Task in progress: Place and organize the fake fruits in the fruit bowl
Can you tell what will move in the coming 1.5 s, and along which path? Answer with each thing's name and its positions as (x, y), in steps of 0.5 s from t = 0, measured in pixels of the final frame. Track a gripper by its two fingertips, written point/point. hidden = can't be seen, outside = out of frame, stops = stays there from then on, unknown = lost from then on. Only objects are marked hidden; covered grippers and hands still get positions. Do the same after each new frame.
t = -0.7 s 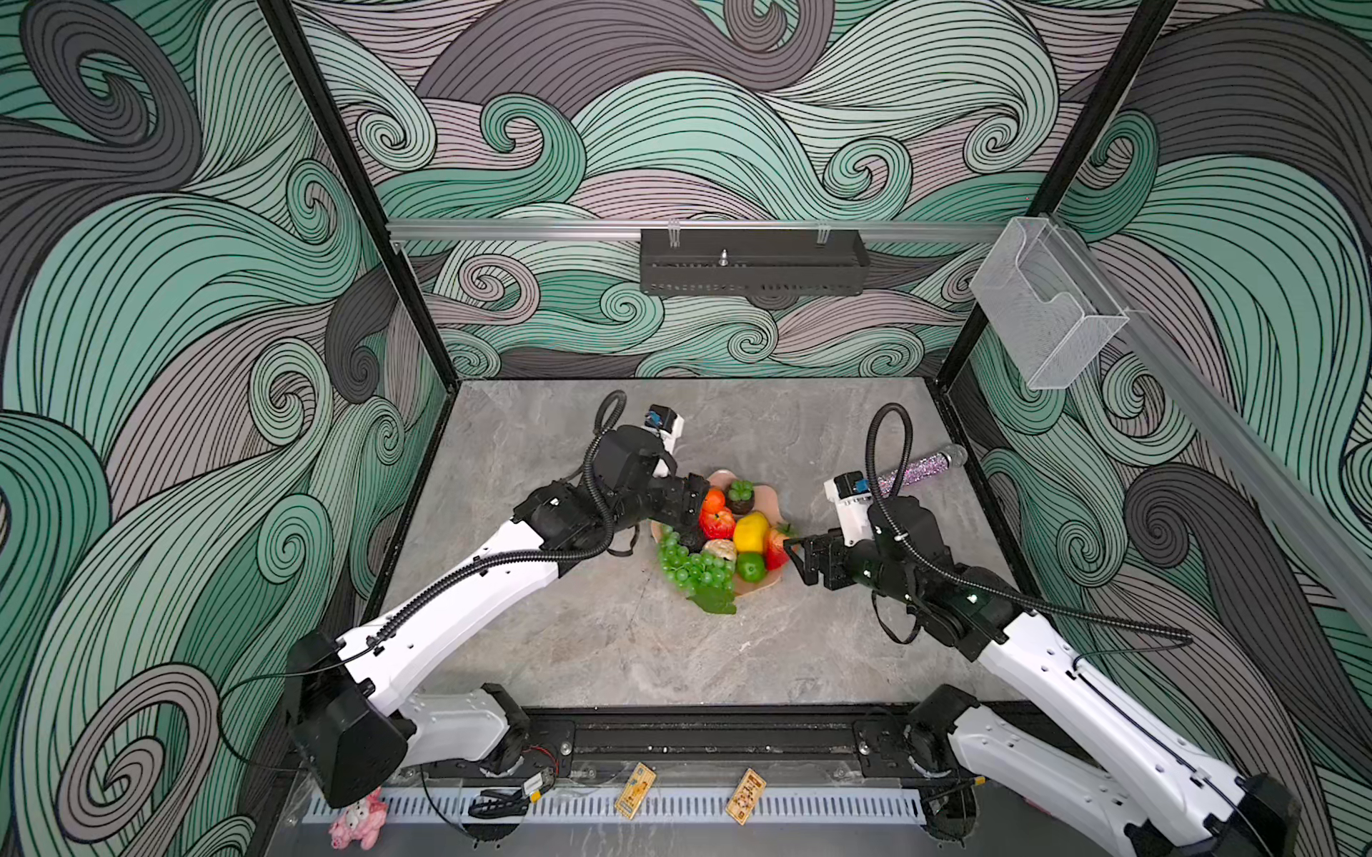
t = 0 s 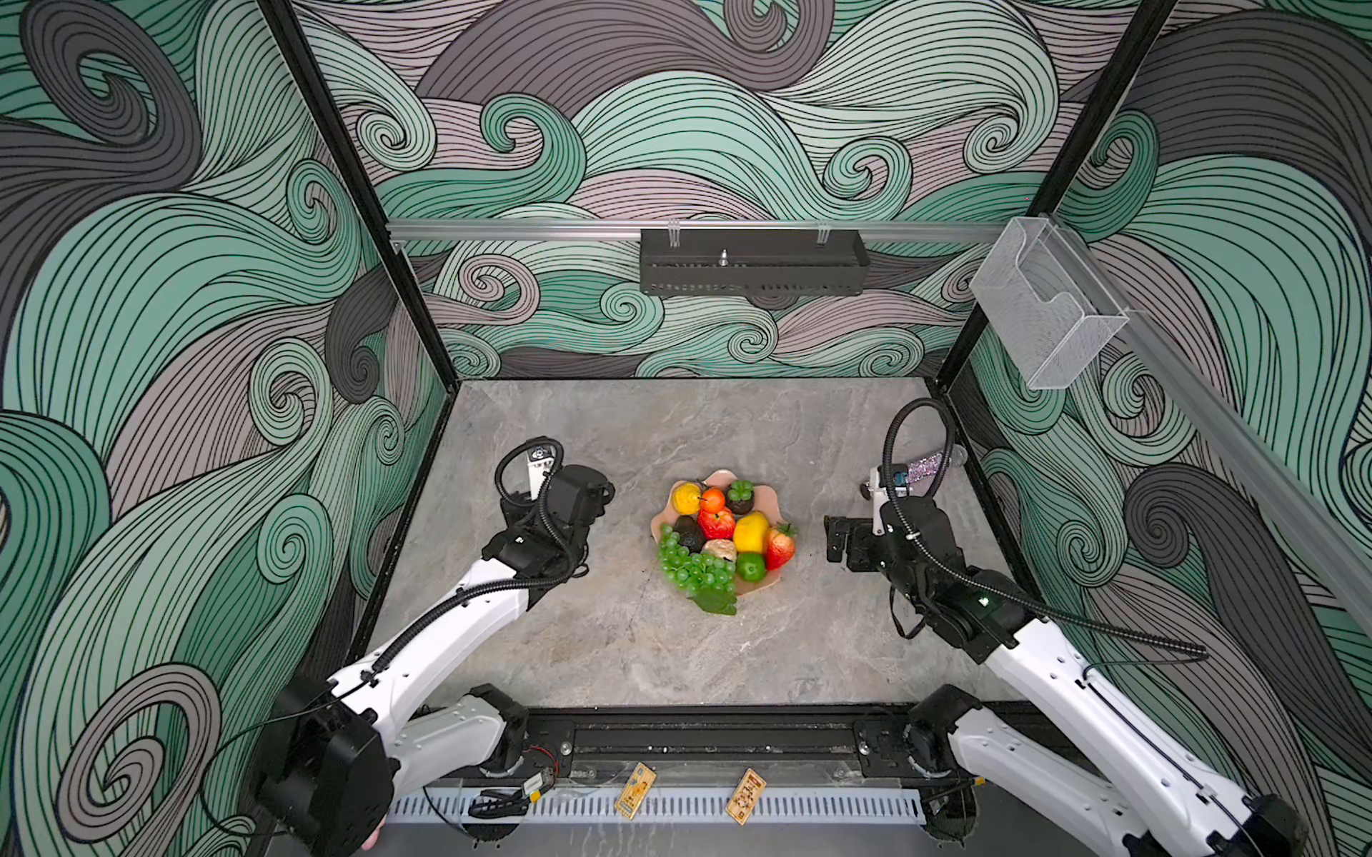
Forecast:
left gripper: (598, 521)/(611, 493) (547, 510)/(557, 482) (537, 514)/(546, 488) (547, 521)/(549, 495)
right gripper: (830, 559)/(825, 521) (853, 533)/(851, 501) (858, 538)/(855, 509) (853, 527)/(855, 499)

